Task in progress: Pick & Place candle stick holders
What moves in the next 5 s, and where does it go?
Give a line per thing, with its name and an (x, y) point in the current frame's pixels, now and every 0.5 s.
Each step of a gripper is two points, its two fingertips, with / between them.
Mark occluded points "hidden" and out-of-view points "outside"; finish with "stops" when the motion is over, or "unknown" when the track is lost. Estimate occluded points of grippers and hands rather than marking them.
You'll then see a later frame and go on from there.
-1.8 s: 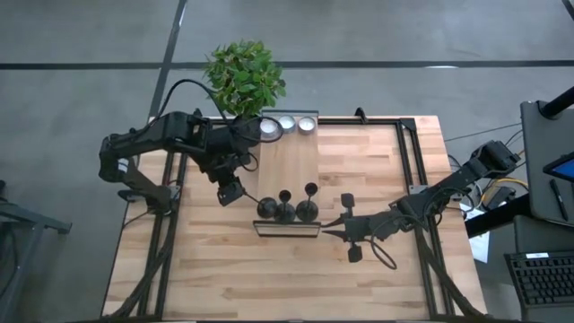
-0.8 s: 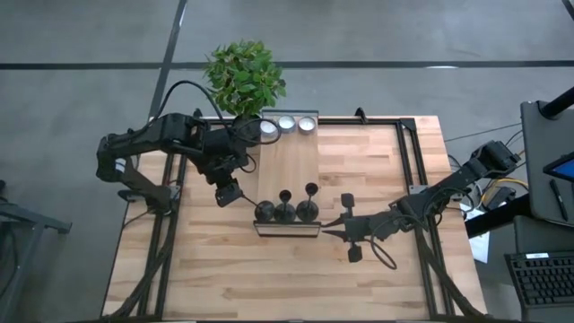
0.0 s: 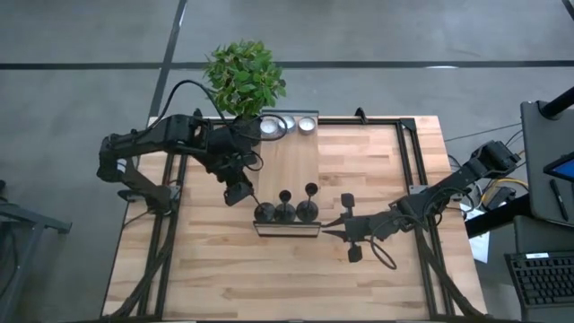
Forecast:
robot's left gripper: (250, 183)/(252, 191) (254, 184)/(256, 192) (256, 186)/(256, 194) (258, 191)/(258, 200) (258, 191)/(259, 200) (259, 190)/(259, 199) (260, 185)/(260, 199) (262, 180)/(261, 195) (252, 175)/(252, 187) (235, 186)/(235, 187) (229, 202)/(229, 203)
robot's right gripper: (322, 230)/(322, 228) (322, 230)/(322, 228) (322, 230)/(322, 228) (322, 230)/(322, 228) (322, 230)/(322, 227) (322, 230)/(322, 227) (322, 230)/(322, 227) (322, 230)/(322, 227) (322, 229)/(322, 227) (329, 222)/(329, 221) (338, 213)/(338, 213)

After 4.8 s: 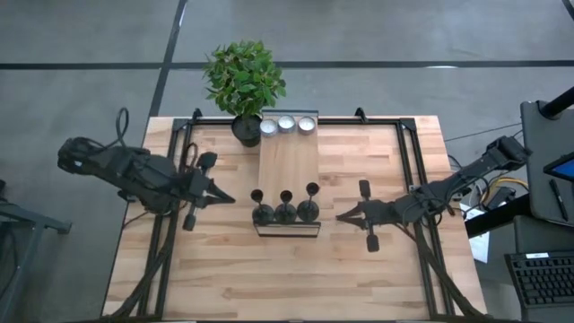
robot's left gripper: (234, 198)/(234, 198) (221, 205)/(221, 205) (210, 203)/(210, 203) (216, 207)/(216, 208) stops
robot's right gripper: (336, 219)/(336, 219) (339, 211)/(339, 211) (335, 203)/(335, 203) (335, 198)/(335, 198) (342, 209)/(342, 209) (354, 205)/(354, 205) (362, 200)/(362, 200) stops

